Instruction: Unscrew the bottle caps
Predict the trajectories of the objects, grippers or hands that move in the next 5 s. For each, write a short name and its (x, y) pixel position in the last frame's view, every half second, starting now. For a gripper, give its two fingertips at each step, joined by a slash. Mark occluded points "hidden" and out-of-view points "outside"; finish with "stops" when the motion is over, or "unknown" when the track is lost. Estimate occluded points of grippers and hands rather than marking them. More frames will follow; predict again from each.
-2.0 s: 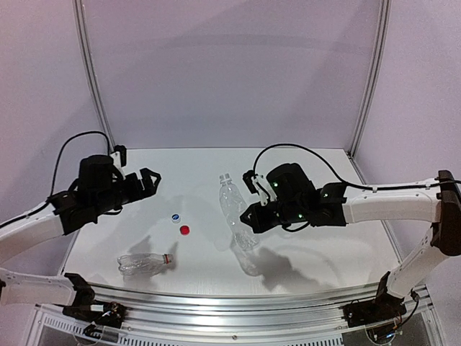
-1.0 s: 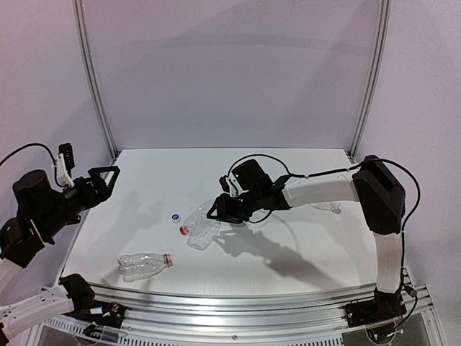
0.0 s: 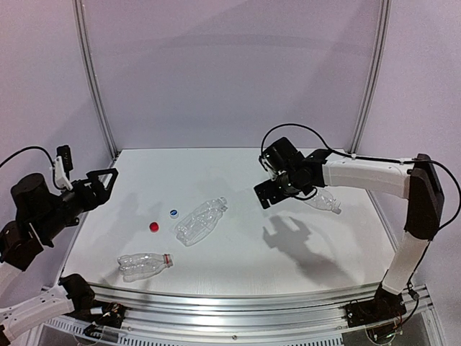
clear plastic bottle with white cap: (314, 197) (312, 194) (310, 192) (307, 187) (291, 185) (255, 199) (238, 219) (230, 231) (229, 230) (228, 232) (232, 227)
white bottle cap with blue logo: (337, 210) (336, 208) (332, 206) (323, 205) (310, 206) (281, 226) hidden (261, 263) (262, 264) (263, 266) (270, 249)
left gripper: (117, 172)/(115, 169) (121, 172)/(119, 169) (125, 173)/(123, 170) (128, 173)/(126, 170) (135, 175)/(129, 171) (155, 190)/(134, 175) (188, 217)/(178, 177) (207, 228)/(211, 186) (209, 232)/(216, 196) (209, 230)/(217, 203) (205, 226)/(208, 200)
right gripper: (264, 208)/(255, 189) (290, 207)/(282, 191) (312, 206)/(304, 193) (314, 203)/(307, 189) (300, 203)/(295, 190) (265, 224)/(274, 223) (252, 246)/(262, 245) (246, 257)/(258, 254) (246, 257)/(258, 255) (247, 260)/(260, 257) (256, 246)/(274, 228)

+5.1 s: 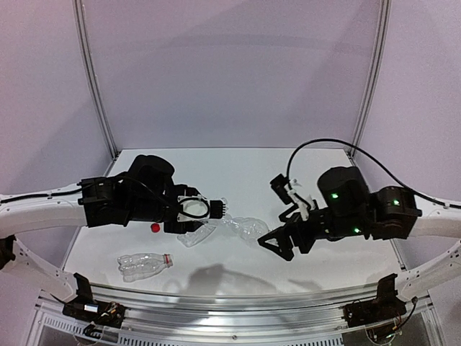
clear plastic bottle with white cap: (234, 224) (222, 188) (206, 158) (186, 145) (177, 141) (175, 142) (214, 148) (234, 191) (233, 224) (227, 238) (224, 244)
white bottle cap with blue logo: (273, 242) (263, 170) (228, 111) (194, 86) (181, 79) (177, 80) (216, 91) (224, 144) (213, 183) (204, 199) (200, 206)
left gripper: (204, 224)/(205, 198) (208, 209)/(201, 192) (207, 199)/(204, 188) (196, 193)/(198, 183) (191, 192)/(194, 181) (190, 192)/(194, 180) (177, 192)/(174, 174) (176, 187)/(163, 171) (184, 195)/(177, 178) (193, 198)/(192, 185) (201, 198)/(202, 187)
right gripper: (259, 241)/(279, 217) (289, 216)/(304, 193) (250, 212)/(261, 184) (209, 177)/(218, 153) (183, 159)/(194, 141) (176, 155)/(181, 146) (213, 158)/(218, 152) (234, 198)/(238, 192) (233, 231)/(237, 225) (229, 245)/(233, 238) (227, 250)/(230, 244)

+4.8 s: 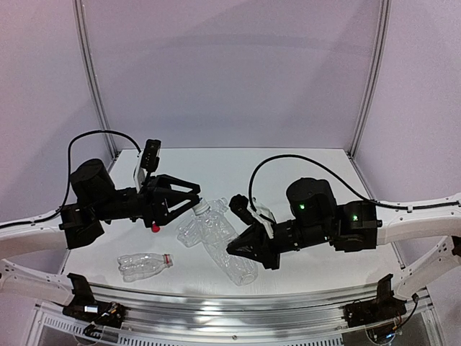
clear plastic bottle with white cap: (224, 244) (224, 243) (226, 242) (226, 238) (227, 237) (224, 228) (225, 226) (226, 238) (225, 246) (223, 250) (223, 251)
white bottle cap with blue logo: (200, 206) (200, 206) (202, 205) (203, 201) (203, 200) (204, 192) (205, 190) (205, 199) (202, 205) (199, 209) (199, 211)
left gripper: (199, 199)/(200, 188) (203, 197)/(204, 187) (206, 198)/(206, 189) (208, 195)/(208, 186) (210, 197)/(210, 188) (213, 186)/(210, 181) (217, 185)/(214, 182) (199, 197)/(199, 181) (193, 207)/(197, 186) (198, 215)/(205, 194) (203, 212)/(207, 197)
right gripper: (227, 250)/(230, 244) (227, 250)/(231, 243) (228, 248)/(231, 242) (228, 246)/(232, 239) (229, 245)/(233, 239) (227, 234)/(232, 228) (227, 231)/(234, 225) (229, 245)/(234, 239) (228, 254)/(232, 248) (226, 258)/(229, 251) (226, 259)/(229, 252)

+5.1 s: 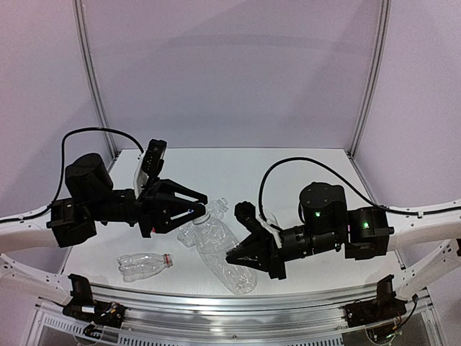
clear plastic bottle with white cap: (223, 251) (228, 233) (234, 223) (225, 240) (220, 251) (220, 252) (223, 241) (234, 228) (236, 222) (230, 230) (222, 247)
white bottle cap with blue logo: (199, 211) (207, 197) (214, 187) (202, 202) (194, 211) (194, 213) (200, 204) (212, 194) (217, 185) (210, 190) (198, 206)
left gripper: (205, 210)/(207, 198) (215, 193)/(214, 186) (218, 192)/(196, 182) (205, 209)/(198, 193) (199, 220)/(201, 199) (199, 216)/(201, 199) (206, 199)/(202, 190) (220, 189)/(217, 184) (207, 179)/(193, 172) (197, 194)/(189, 177) (199, 215)/(203, 193)
right gripper: (226, 259)/(229, 252) (232, 240)/(236, 234) (234, 229)/(240, 224) (227, 248)/(231, 242) (223, 259)/(226, 252) (223, 260)/(226, 253) (227, 248)/(230, 241) (238, 235)/(243, 229) (237, 229)/(242, 224) (232, 238)/(236, 232) (225, 256)/(228, 249)

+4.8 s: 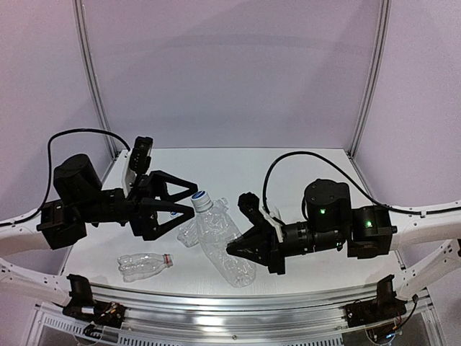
clear plastic bottle with white cap: (223, 241) (222, 248) (223, 245) (233, 225) (231, 225) (224, 235) (221, 246) (219, 253) (222, 248) (233, 223) (235, 224)
white bottle cap with blue logo: (201, 200) (198, 208) (199, 206) (214, 190) (212, 190) (203, 194) (198, 205) (195, 212) (199, 208) (216, 185) (216, 186)
left gripper: (194, 212)/(197, 187) (203, 212)/(206, 194) (209, 203)/(208, 192) (225, 184)/(222, 179) (207, 179)/(194, 172) (176, 194)/(174, 171) (188, 206)/(190, 186) (198, 214)/(202, 198) (206, 209)/(207, 197) (229, 181)/(223, 176) (226, 185)/(206, 179)
right gripper: (226, 250)/(230, 244) (225, 256)/(228, 250) (225, 253)/(228, 247) (237, 232)/(242, 227) (234, 233)/(238, 228) (226, 244)/(230, 239) (224, 255)/(227, 248) (223, 261)/(226, 254) (225, 256)/(228, 249) (235, 231)/(240, 226) (235, 233)/(240, 227)

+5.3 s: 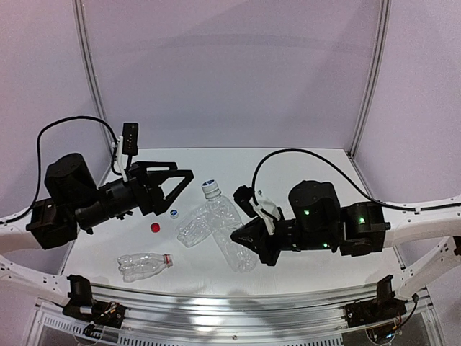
clear plastic bottle with white cap: (229, 228) (222, 246) (221, 248) (223, 229) (230, 225) (234, 219) (232, 222) (220, 243) (216, 250) (218, 244) (222, 226)
white bottle cap with blue logo: (210, 188) (200, 203) (200, 206) (207, 189) (213, 189) (217, 184) (215, 184) (198, 202) (193, 210) (196, 205) (201, 193)
left gripper: (193, 174)/(176, 165) (194, 201)/(197, 182) (205, 205)/(206, 194) (216, 183)/(211, 178) (223, 184)/(218, 180) (226, 188)/(212, 184) (197, 183)/(183, 174) (192, 204)/(189, 185) (198, 208)/(198, 192) (204, 200)/(202, 189) (210, 185)/(202, 180)
right gripper: (230, 237)/(235, 231) (225, 256)/(228, 250) (225, 258)/(228, 252) (225, 238)/(231, 232) (233, 233)/(239, 228) (236, 228)/(243, 223) (234, 231)/(239, 227) (222, 253)/(226, 247) (220, 260)/(223, 254) (222, 253)/(226, 246) (228, 233)/(234, 227)

